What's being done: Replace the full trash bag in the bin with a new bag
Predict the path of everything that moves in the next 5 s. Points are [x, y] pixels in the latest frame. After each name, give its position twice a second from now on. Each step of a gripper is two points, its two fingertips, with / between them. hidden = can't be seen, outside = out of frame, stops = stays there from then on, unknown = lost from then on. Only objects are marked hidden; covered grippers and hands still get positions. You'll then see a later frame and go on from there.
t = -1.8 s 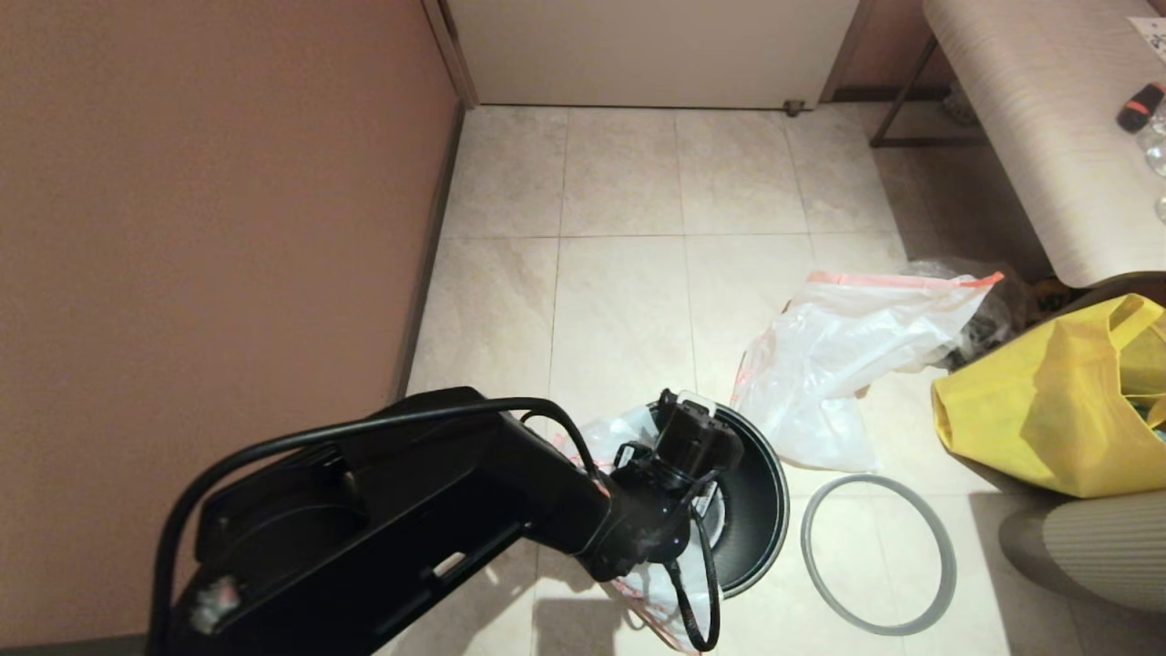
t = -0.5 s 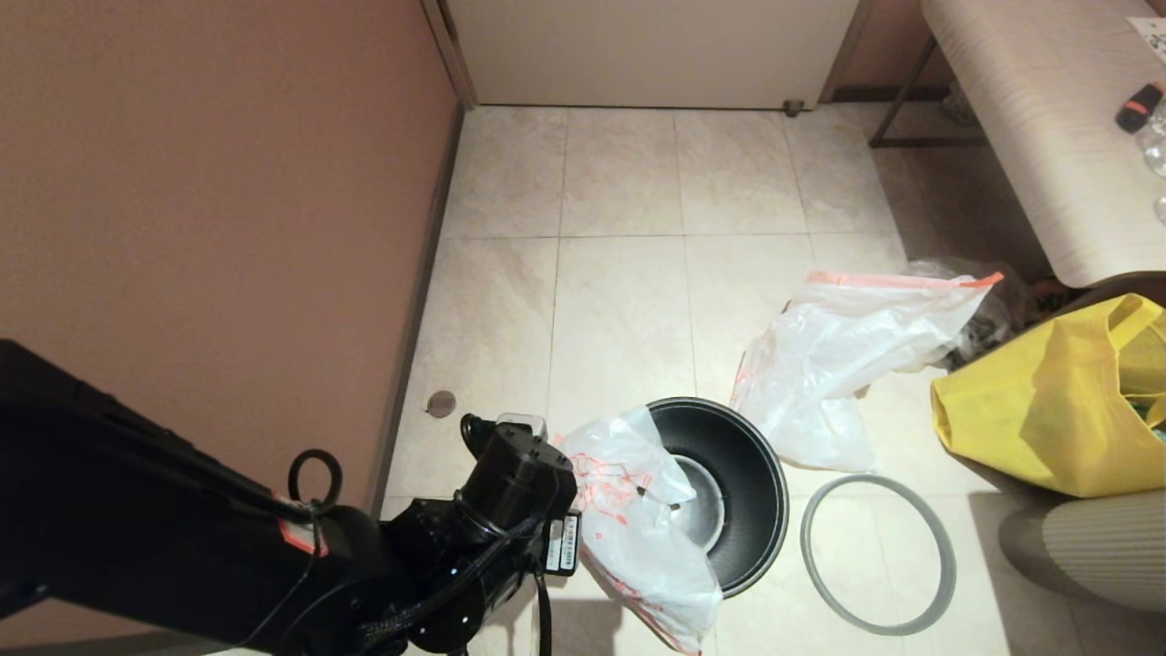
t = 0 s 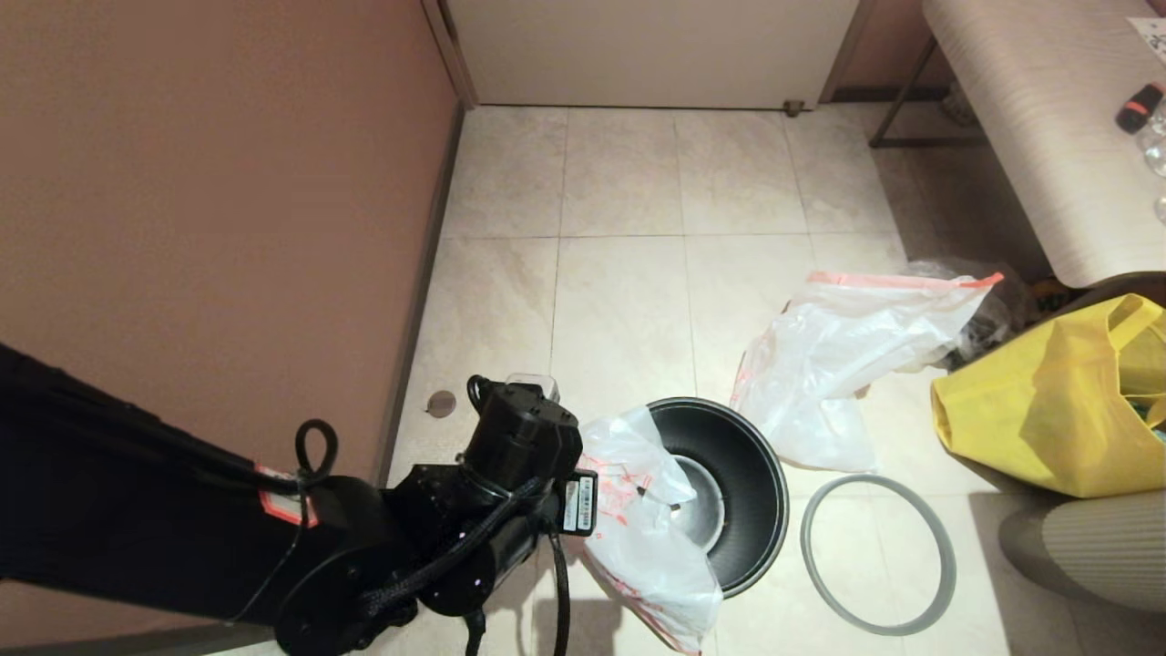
black trash bin: [692, 497] [692, 497] [692, 497] [692, 497] [692, 497] [692, 497] [692, 497] [698, 496] [681, 441] [663, 424] [673, 441]
white plastic bag with red print: [636, 523] [636, 523] [636, 523] [636, 523] [636, 523] [636, 523] [636, 523] [640, 524] [634, 475] [617, 462] [626, 484]
robot's left gripper: [559, 471]/[561, 471] [564, 410]/[566, 410] [548, 348]/[550, 349] [562, 389]/[564, 389] [552, 402]/[554, 403] [544, 392]/[545, 393] [540, 385]/[541, 386] [536, 382]/[537, 382] [534, 382]/[536, 382] [537, 387]/[539, 388] [542, 392]/[544, 392]
robot's right gripper: outside outside outside [995, 458]/[997, 457] [846, 478]/[878, 460] [769, 464]/[817, 432] [747, 456]/[797, 421] [757, 443]/[762, 439] [734, 381]/[738, 377] [705, 364]/[709, 360] [706, 366]/[710, 362]

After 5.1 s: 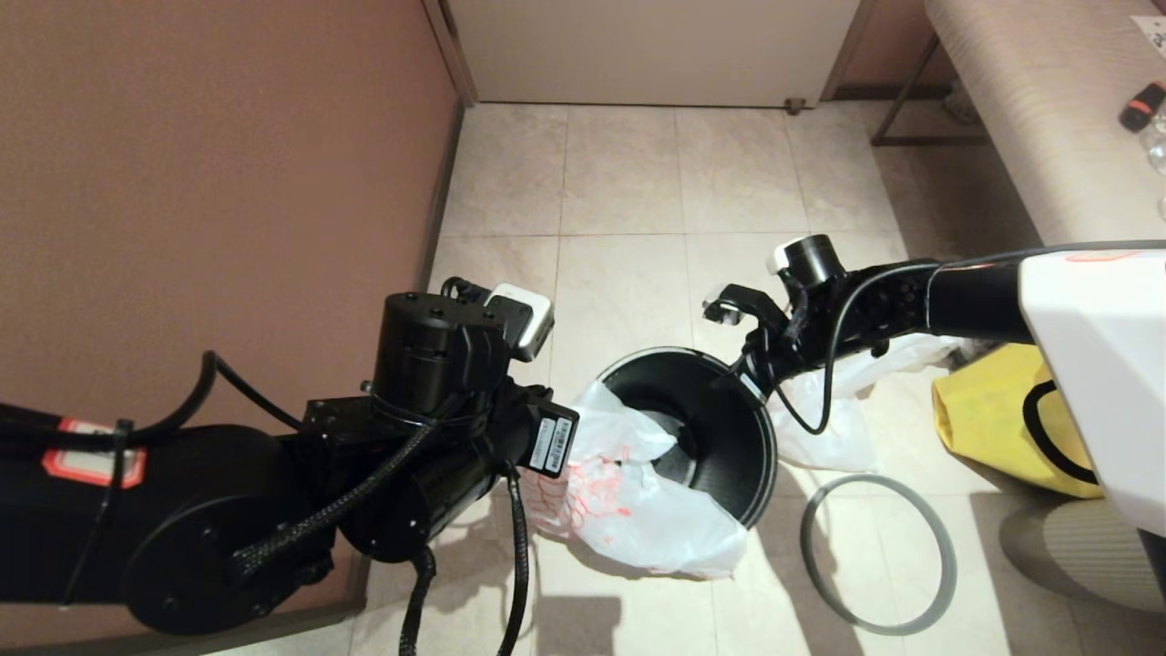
black trash bin: [678, 446] [744, 502] [722, 506] [691, 489] [685, 476] [679, 463] [675, 455] stops
white plastic bag with red print: [630, 492] [712, 570] [696, 565] [669, 548] [670, 538] [672, 527] stops
robot's left gripper: [542, 392]/[543, 392] [542, 395]/[544, 395] [546, 399]/[547, 399] [547, 400]/[549, 400] [548, 400]/[550, 400] [546, 394]/[547, 395] [547, 394]/[549, 394] [557, 406]/[559, 407] [561, 416]/[563, 417] [566, 430]/[568, 431] [579, 466]/[580, 467]
robot's right gripper: [715, 380]/[718, 375] [750, 403]/[751, 397] [720, 411]/[721, 405] [696, 404]/[698, 398] [683, 409]/[691, 383] [697, 395]/[720, 355] [749, 406]/[788, 397] [824, 486]/[825, 486] [817, 478]/[832, 466] [797, 461]/[816, 430] [802, 493]/[826, 466]

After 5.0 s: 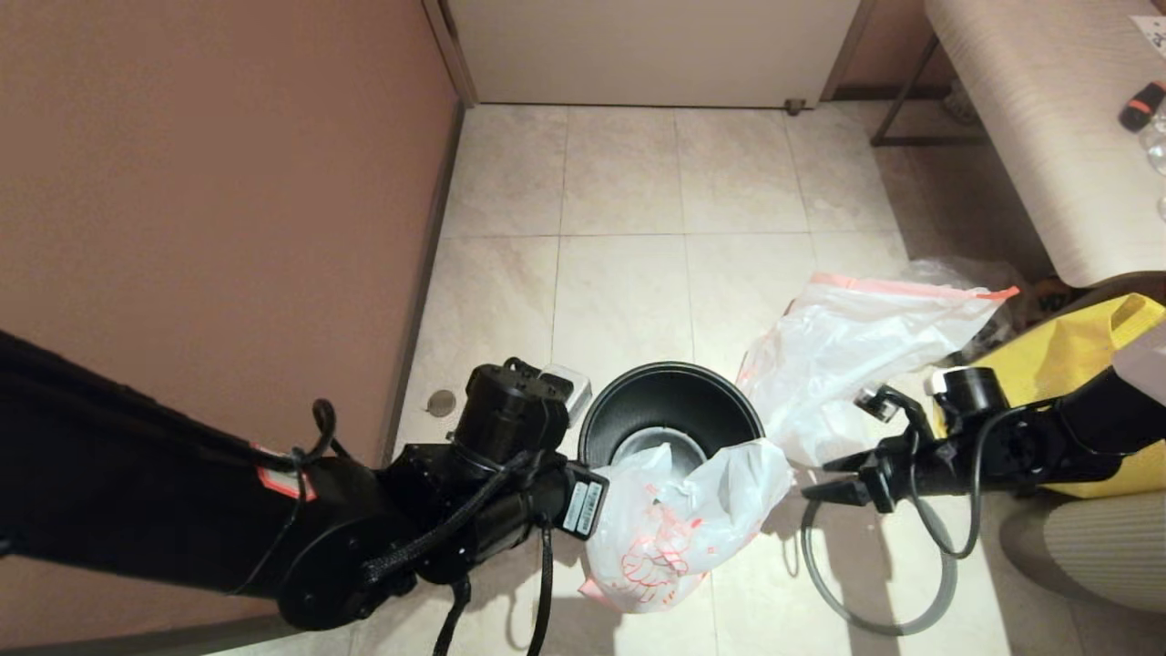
robot's left gripper: [579, 466]/[580, 467] [570, 537]/[571, 538] [569, 532]/[572, 533] [542, 547]/[574, 564] [554, 524]/[584, 558] [585, 522]/[616, 565] [595, 528]/[621, 566] [604, 552]/[605, 553] [613, 512]/[613, 513] [648, 423]/[649, 423] [578, 510]/[581, 512]
robot's right gripper: [802, 493]/[826, 466] [834, 562]/[849, 548] [828, 493]/[829, 493] [868, 506]/[869, 507] [868, 500]/[869, 501] [854, 498]/[855, 498] [853, 499]/[854, 500] [855, 502]/[856, 502] [861, 503]/[862, 504] [869, 494]/[870, 494] [881, 488]/[882, 489]

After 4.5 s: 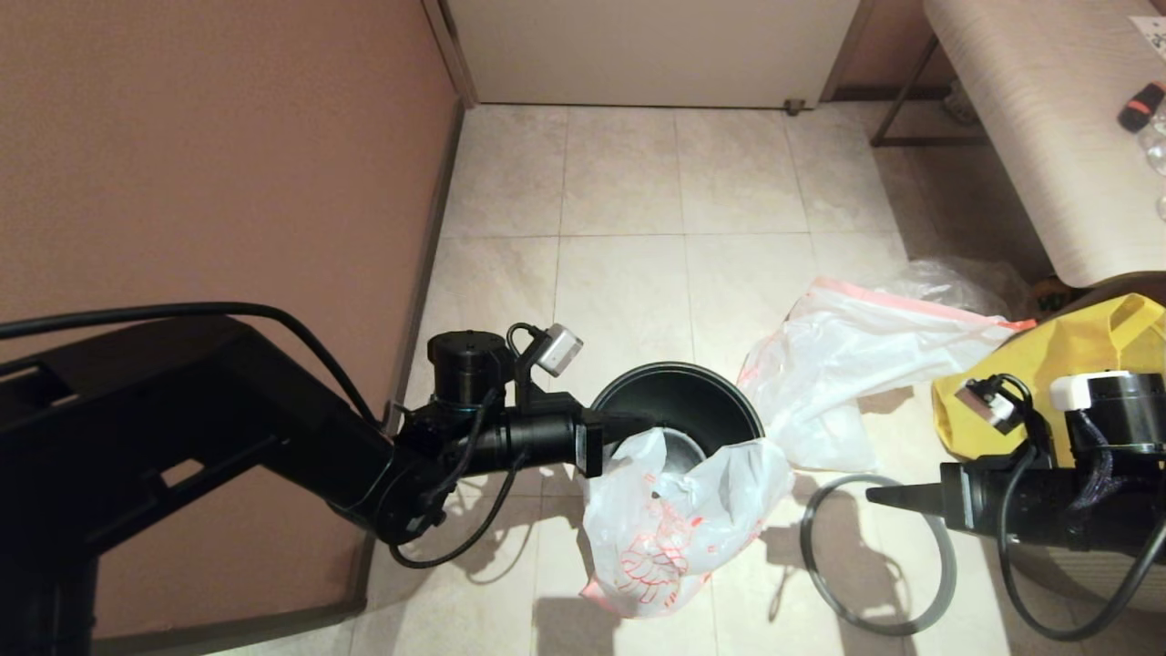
robot's left gripper: [647, 421]/[648, 421] [582, 508]/[583, 509] [567, 503]/[586, 533] [603, 503]/[623, 549] [606, 517]/[625, 571] [617, 529]/[630, 570] [621, 551]/[621, 552] [618, 520]/[618, 521] [628, 492]/[628, 493] [626, 503]/[626, 503] [622, 491]/[638, 514]

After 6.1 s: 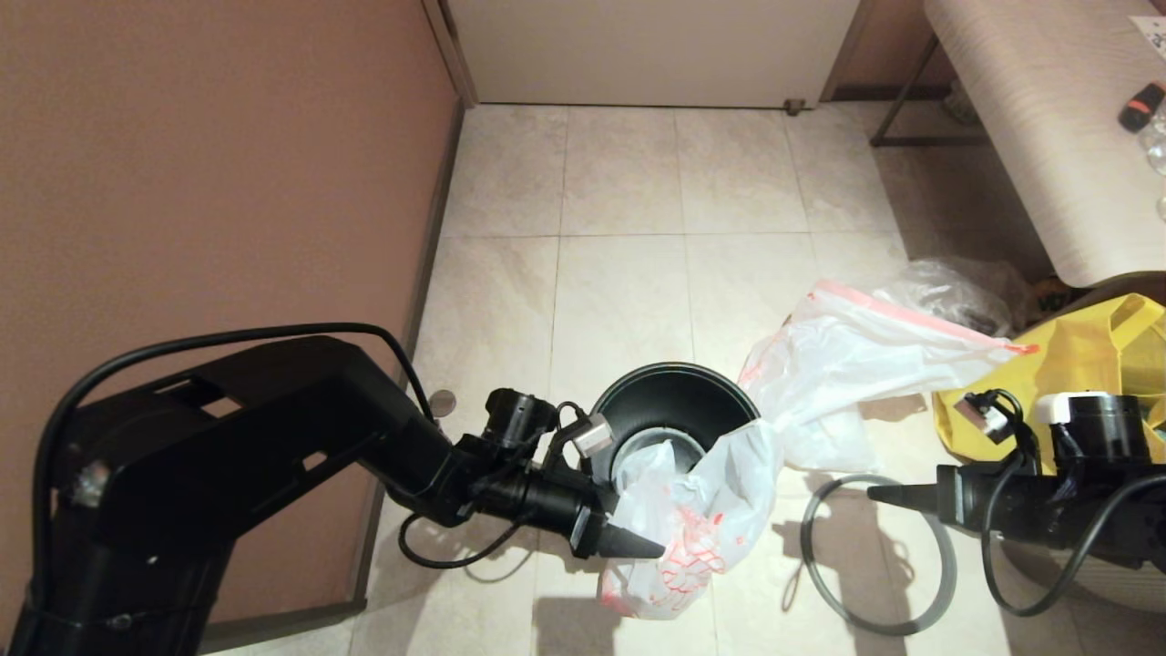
robot's left gripper: [634, 508]/[660, 551] [638, 516]/[658, 559] [641, 533]/[641, 534] [626, 501]/[626, 502] [650, 423]/[650, 424] [694, 499]/[695, 500] [864, 514]/[866, 515] [790, 467]/[792, 468] [795, 448]/[797, 448] [743, 387]/[745, 387] [671, 386]/[673, 385]
robot's right gripper: [870, 492]/[871, 493] [870, 482]/[871, 482] [864, 478]/[865, 479] [839, 472]/[840, 472] [841, 460]/[842, 460] [794, 467]/[795, 467] [767, 471]/[768, 471] [759, 487]/[761, 487] [752, 433]/[753, 433] [791, 448]/[792, 448] [813, 410]/[815, 410]

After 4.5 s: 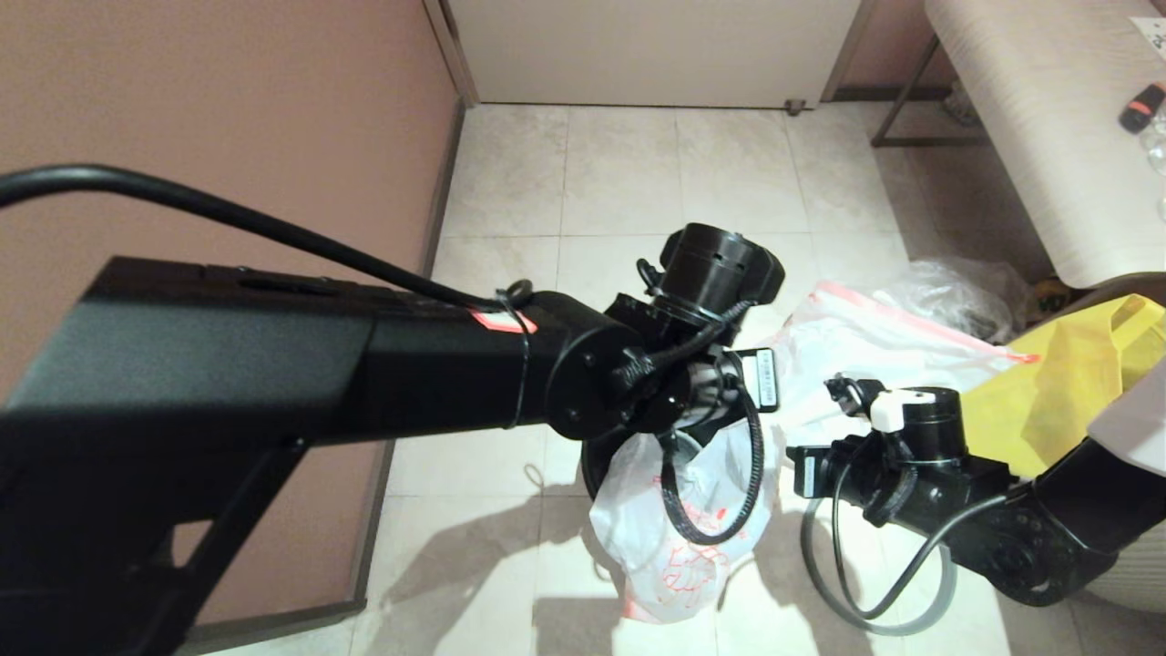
robot's left gripper: [734, 383]/[736, 383] [667, 385]/[669, 385] [616, 387]/[618, 387] [622, 370]/[623, 370] [641, 371]/[643, 371] [630, 370]/[632, 370] [629, 349]/[631, 349] [622, 335]/[624, 335] [615, 309]/[617, 309] [578, 289]/[580, 289] [549, 276]/[551, 276]
robot's right gripper: [792, 449]/[794, 449] [814, 405]/[815, 405] [813, 377]/[814, 378] [834, 435]/[835, 435] [829, 427]/[840, 430] [800, 410]/[831, 428] [787, 425]/[831, 441] [781, 423]/[828, 439] [773, 426]/[822, 439] [796, 495]/[854, 496] [804, 470]/[854, 478]

